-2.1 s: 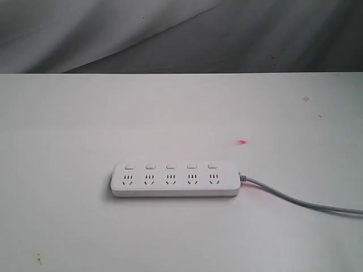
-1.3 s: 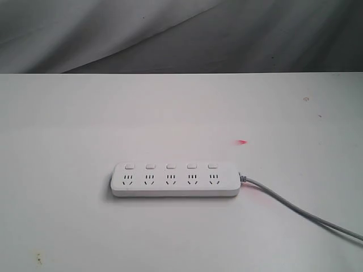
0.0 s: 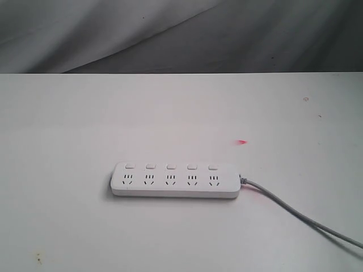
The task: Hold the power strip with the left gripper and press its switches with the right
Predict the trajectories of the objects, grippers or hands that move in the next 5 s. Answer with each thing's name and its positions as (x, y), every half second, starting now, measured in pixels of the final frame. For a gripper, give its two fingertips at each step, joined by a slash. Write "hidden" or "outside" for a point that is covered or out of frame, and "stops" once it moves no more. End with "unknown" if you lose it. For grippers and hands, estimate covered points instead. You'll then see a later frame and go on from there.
left gripper: outside outside outside outside outside outside (11, 95)/(10, 88) (18, 117)/(19, 112) (45, 151)/(50, 131) (75, 189)/(88, 149) (100, 191)/(109, 152)

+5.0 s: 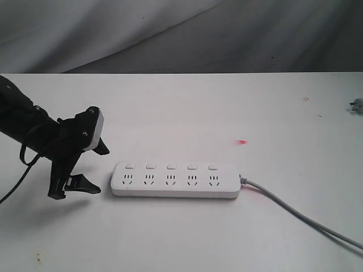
left gripper: (100, 191)/(109, 152) (113, 187)/(123, 150) (116, 192)/(126, 156) (118, 196)/(127, 160) stops

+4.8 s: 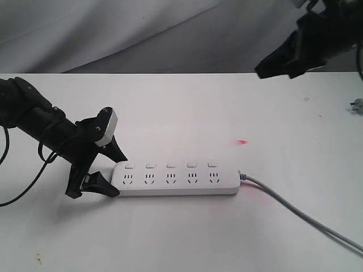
right gripper: (260, 77)/(256, 70) (204, 109)/(200, 103) (156, 138)/(152, 132) (139, 153)/(136, 147) (126, 164)/(122, 158) (125, 159)/(122, 154) (125, 155)/(121, 150) (125, 154)/(121, 149) (125, 155)/(121, 150) (134, 150)/(130, 144) (143, 157)/(138, 153)

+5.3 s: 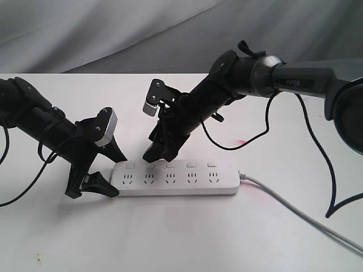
right gripper: (148, 162)/(143, 158) (145, 158)/(140, 153) (147, 167)/(143, 163) (149, 163)/(144, 159) (168, 147)/(164, 142) (166, 154)/(162, 149) (164, 154)/(159, 149) (165, 157)/(161, 153) (170, 156)/(165, 151) (179, 154)/(174, 150) (190, 167)/(185, 162)

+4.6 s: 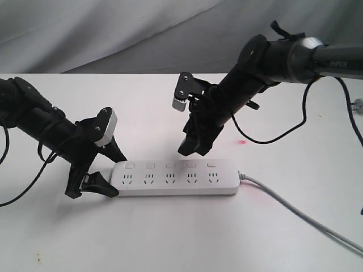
right gripper: (183, 156)/(178, 151) (192, 169)/(187, 165) (188, 165)/(183, 160) (187, 156)/(182, 151) (187, 165)/(183, 160) (188, 167)/(183, 162) (210, 142)/(206, 137) (210, 162)/(205, 156) (209, 164)/(205, 158) (212, 140)/(207, 135) (224, 96)/(219, 89)

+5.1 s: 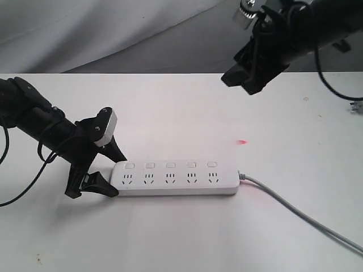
right gripper: (227, 86)/(222, 79) (283, 54)/(277, 45) outside outside outside outside outside outside outside outside outside

